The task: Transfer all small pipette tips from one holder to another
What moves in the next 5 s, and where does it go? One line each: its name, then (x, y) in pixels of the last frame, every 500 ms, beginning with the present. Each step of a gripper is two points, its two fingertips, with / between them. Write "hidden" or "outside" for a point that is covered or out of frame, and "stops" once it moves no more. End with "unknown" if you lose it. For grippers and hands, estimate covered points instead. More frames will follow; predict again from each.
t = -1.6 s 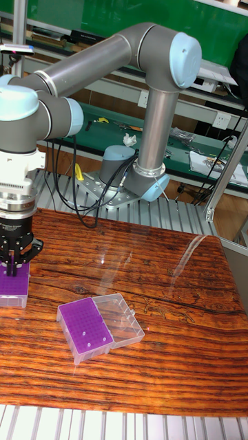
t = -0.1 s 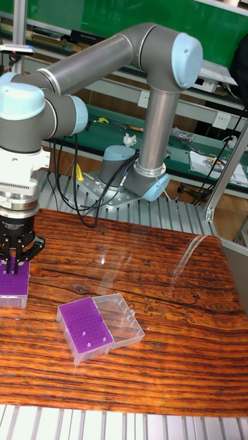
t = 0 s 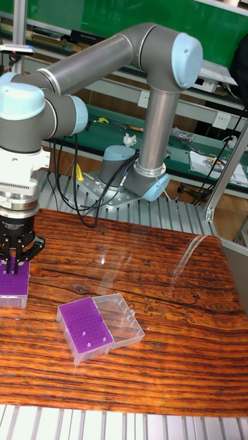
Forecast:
black two-finger gripper: (8, 273)/(16, 274) (18, 278)/(27, 279) (29, 284)/(38, 285) (38, 293)/(48, 294) (41, 297)/(48, 298) (44, 301)/(49, 301) (46, 304)/(50, 304) (48, 304)/(52, 305) (51, 306)/(59, 306) (53, 307)/(66, 307) (61, 317)/(75, 317)

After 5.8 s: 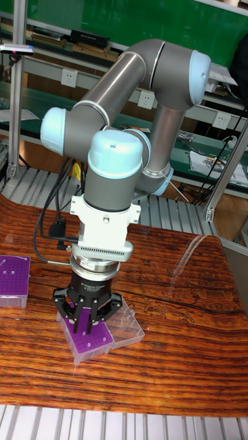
small clear pipette tip: (89, 345) (89, 345) (89, 345) (89, 345) (89, 345) (89, 345) (89, 345) (89, 345) (91, 345) (92, 346) (94, 346)
black two-finger gripper: (75, 333)/(89, 334) (77, 335)/(89, 336) (78, 337)/(90, 338) (80, 339)/(90, 340) (79, 339)/(89, 339) (79, 338)/(88, 339) (79, 338)/(87, 339) (79, 338)/(86, 339) (81, 338)/(88, 339) (83, 339)/(90, 340) (85, 339)/(91, 340)

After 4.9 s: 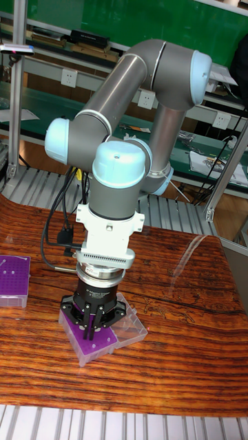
purple tip holder with clear lid: (102, 328) (103, 328) (102, 328) (101, 328) (100, 329) (99, 328) (98, 327) stops
small clear pipette tip: (88, 335) (89, 335) (88, 336) (86, 335) (85, 335) (81, 331) (78, 327) (72, 322) (61, 315) (43, 304) (28, 294)
small clear pipette tip: (94, 346) (95, 346) (94, 347) (92, 347) (90, 347) (87, 346) (83, 344) stops
black two-finger gripper: (85, 339)/(91, 340) (86, 339)/(91, 340) (85, 339)/(89, 339) (84, 338)/(88, 338) (83, 337)/(87, 338) (79, 332)/(84, 333) (76, 327)/(80, 328) (70, 322)/(75, 323) (59, 314)/(64, 315) (41, 304)/(45, 304) (26, 294)/(30, 294)

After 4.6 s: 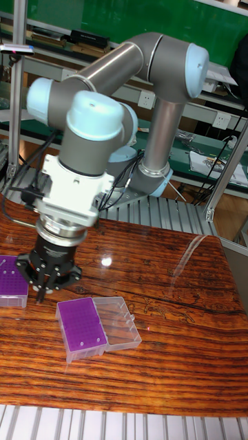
purple tip holder: (12, 281) (12, 281) (12, 281) (12, 281) (12, 281) (12, 280) (12, 279) (13, 281) (14, 284) stops
small clear pipette tip: (40, 302) (25, 292) (10, 283) hidden hidden hidden (1, 275) (1, 278) (2, 282) (2, 283) (1, 284)
black two-finger gripper: (38, 302)/(41, 302) (23, 292)/(27, 293) (8, 282)/(12, 283) (5, 280)/(7, 281) (0, 277)/(1, 278) (0, 276)/(2, 276) (0, 274)/(3, 275) (0, 278)/(3, 279) (0, 282)/(4, 282) (0, 283)/(4, 284) (0, 284)/(3, 285)

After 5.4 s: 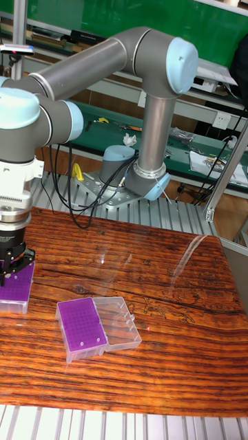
black two-finger gripper: (0, 285)/(2, 286) (0, 284)/(5, 285) (1, 282)/(7, 283) (1, 281)/(9, 281) (11, 286)/(20, 287) (24, 293)/(33, 293) (38, 303)/(48, 303) (54, 318)/(66, 318) (71, 332)/(84, 333) (75, 339)/(88, 340) (75, 344)/(89, 344)

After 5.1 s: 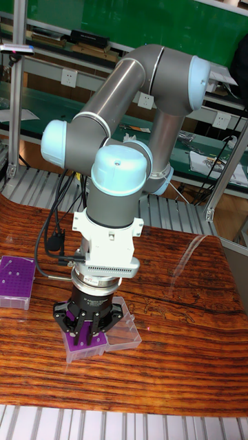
black two-finger gripper: (76, 345)/(89, 345) (75, 346)/(86, 348) (75, 347)/(86, 348) (76, 346)/(86, 347) (77, 346)/(85, 347) (78, 346)/(85, 347) (78, 346)/(85, 347) (79, 346)/(84, 347) (79, 346)/(84, 346) (77, 345)/(82, 346) (75, 343)/(80, 344)

